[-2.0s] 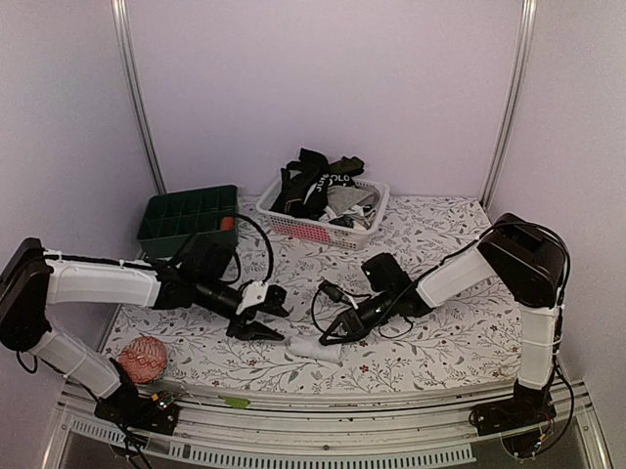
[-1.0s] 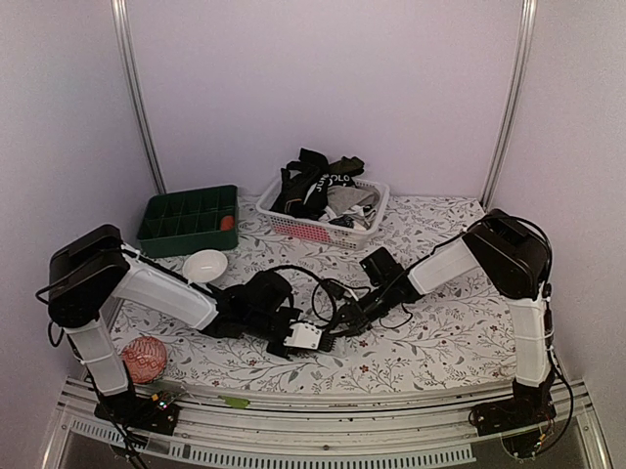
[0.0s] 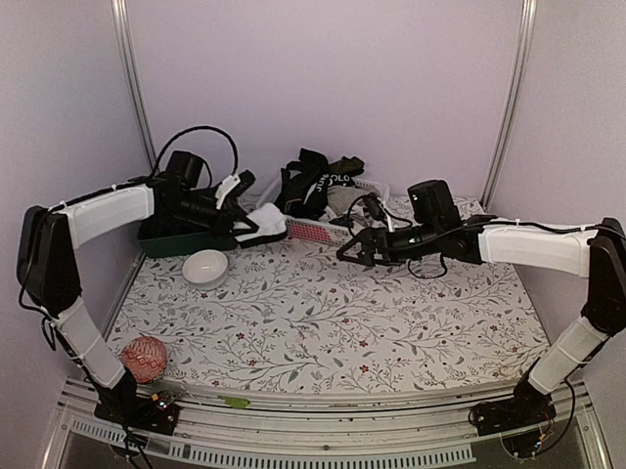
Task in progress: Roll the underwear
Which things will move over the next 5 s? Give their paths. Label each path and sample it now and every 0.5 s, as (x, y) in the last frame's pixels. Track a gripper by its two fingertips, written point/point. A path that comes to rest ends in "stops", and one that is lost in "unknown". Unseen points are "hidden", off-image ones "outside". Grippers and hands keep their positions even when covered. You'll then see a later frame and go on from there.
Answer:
rolled white underwear: (262, 224) (190, 187) (185, 200) (194, 208) (193, 216) (197, 221) (199, 224) (202, 225) stops
robot's left gripper: (255, 225)/(256, 229) (179, 196)/(183, 196) (180, 212)/(185, 212) (185, 203)/(190, 204) (192, 213)/(197, 214) (196, 214)/(201, 216) (200, 220)/(206, 221) (181, 201)/(186, 202) (196, 220)/(201, 222) (207, 223)/(212, 225) (197, 227)/(202, 227)
robot's right gripper: (339, 255)/(359, 257) (344, 196)/(364, 212) (363, 132)/(374, 162) (356, 126)/(362, 161) (359, 118)/(361, 154) (356, 126)/(361, 161) (354, 133)/(362, 166) (353, 134)/(361, 167) (353, 135)/(362, 168) stops

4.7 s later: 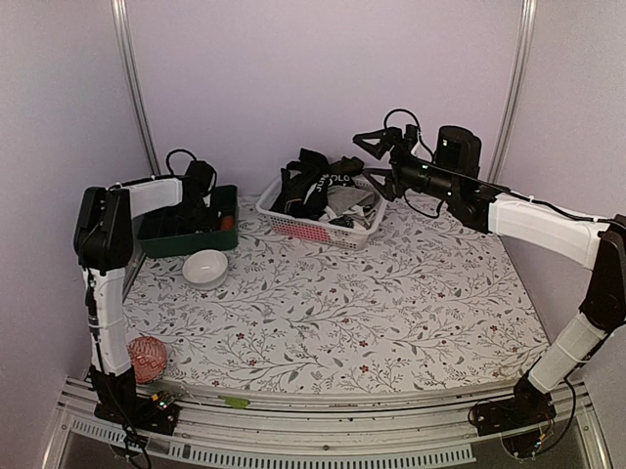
robot's left gripper: (200, 227)/(205, 228) (195, 228)/(200, 228) (200, 230)/(205, 230) (201, 233)/(206, 233) (201, 239)/(206, 239) (202, 240)/(207, 240) (196, 234)/(210, 233) (191, 217)/(209, 217) (194, 149)/(221, 153) (261, 182)/(275, 194) (279, 183)/(289, 193)
robot's right gripper: (356, 138)/(365, 171) (355, 140)/(364, 173) (356, 137)/(365, 171) (358, 119)/(367, 154) (358, 110)/(368, 147) (359, 110)/(370, 147) (359, 110)/(371, 148) (358, 110)/(370, 146) (373, 113)/(390, 142) (415, 143)/(431, 170) (416, 141)/(430, 173)

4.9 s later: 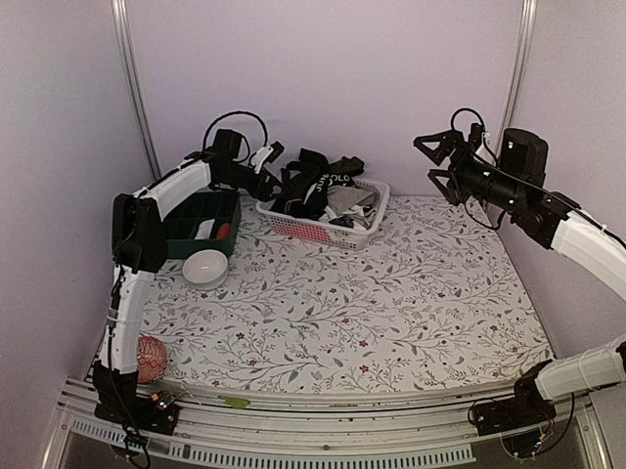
black striped underwear: (291, 195) (291, 195) (291, 195) (291, 195) (290, 195) (289, 192) (268, 217) (255, 246) (288, 280) (316, 311) (316, 312)
robot's left gripper: (278, 183)/(288, 193) (283, 186)/(291, 193) (284, 188)/(294, 198) (284, 189)/(295, 206) (283, 187)/(290, 197) (279, 179)/(280, 179) (256, 101)/(256, 101) (284, 215)/(284, 215) (274, 279)/(271, 290) (265, 291)/(257, 318) (304, 329)/(299, 343)
robot's right gripper: (416, 141)/(430, 173) (415, 141)/(429, 174) (414, 142)/(428, 175) (412, 144)/(426, 177) (412, 143)/(426, 177) (410, 145)/(424, 178) (406, 125)/(418, 160) (396, 111)/(400, 146) (398, 92)/(397, 128) (391, 102)/(390, 136) (396, 161)/(409, 188)

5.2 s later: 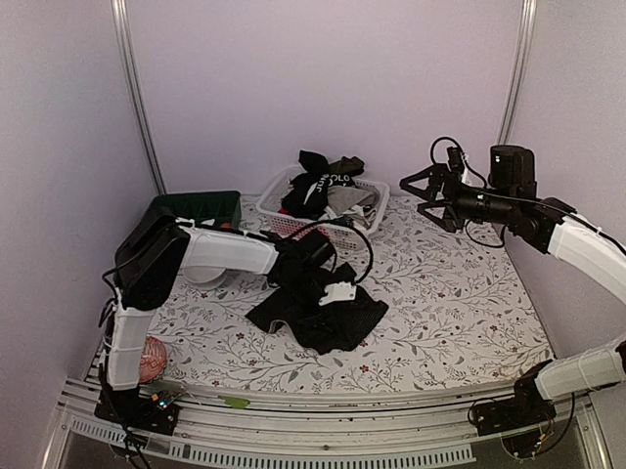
black striped underwear: (318, 313) (325, 311) (325, 311) (325, 311) (324, 311) (322, 291) (317, 298) (316, 321) (356, 321) (356, 321) (348, 323)
robot's left gripper: (338, 322)/(336, 333) (289, 238)/(290, 254) (247, 296)/(246, 309) (249, 307)/(251, 315) (250, 315)/(251, 317) (255, 293)/(255, 293) (245, 247)/(245, 247) (246, 239)/(246, 240) (239, 241)/(248, 246) (294, 317)/(293, 330) (307, 345)/(306, 352)
robot's right gripper: (402, 184)/(419, 208) (383, 248)/(403, 260) (369, 336)/(390, 338) (361, 354)/(380, 361) (355, 358)/(360, 361) (376, 331)/(377, 332) (379, 275)/(381, 275) (393, 267)/(403, 274) (399, 277)/(421, 291) (394, 310)/(405, 314) (395, 319)/(403, 321)

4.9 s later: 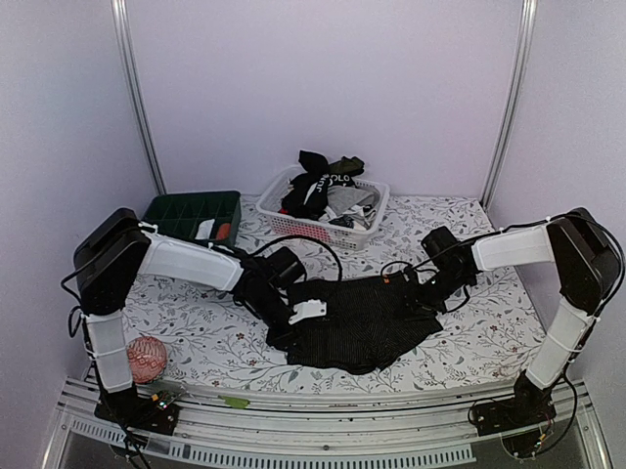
black striped underwear: (356, 321) (325, 326) (322, 325) (322, 327) (326, 330) (325, 325) (325, 324) (327, 332) stops
robot's left gripper: (308, 347)/(307, 356) (262, 307)/(264, 311) (266, 295)/(269, 303) (258, 306)/(261, 314) (285, 278)/(288, 283) (291, 261)/(294, 270) (286, 292)/(289, 301) (272, 316)/(274, 326) (272, 249)/(277, 260) (273, 255)/(278, 266) (273, 257)/(278, 267)
robot's right gripper: (396, 317)/(404, 319) (363, 357)/(371, 358) (358, 303)/(365, 305) (374, 331)/(380, 331) (367, 360)/(375, 361) (352, 309)/(363, 311) (354, 291)/(361, 292) (365, 311)/(371, 312) (371, 262)/(381, 263) (367, 270)/(378, 269) (366, 272)/(375, 271)

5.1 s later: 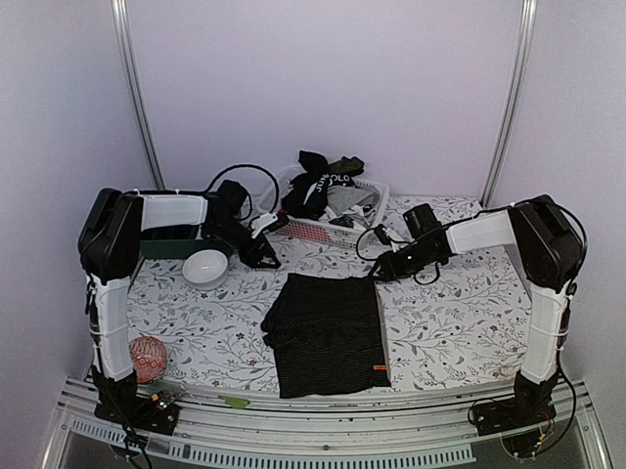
black striped underwear: (328, 335) (328, 335) (328, 335) (328, 335) (328, 335) (328, 335) (328, 335) (328, 335) (326, 330) (321, 309) (321, 325)
robot's left gripper: (273, 256)/(278, 266) (272, 256)/(276, 266) (272, 256)/(276, 266) (273, 258)/(277, 268) (279, 256)/(283, 263) (281, 265)/(286, 269) (289, 267)/(293, 272) (290, 272)/(292, 275) (285, 265)/(285, 265) (279, 236)/(279, 236) (280, 296)/(280, 296)
robot's right gripper: (369, 276)/(378, 275) (366, 269)/(375, 269) (375, 272)/(382, 275) (369, 272)/(373, 276) (369, 278)/(369, 278) (369, 276)/(369, 276) (369, 276)/(369, 276) (369, 276)/(369, 276) (370, 268)/(370, 269) (370, 247)/(370, 247) (372, 279)/(372, 279)

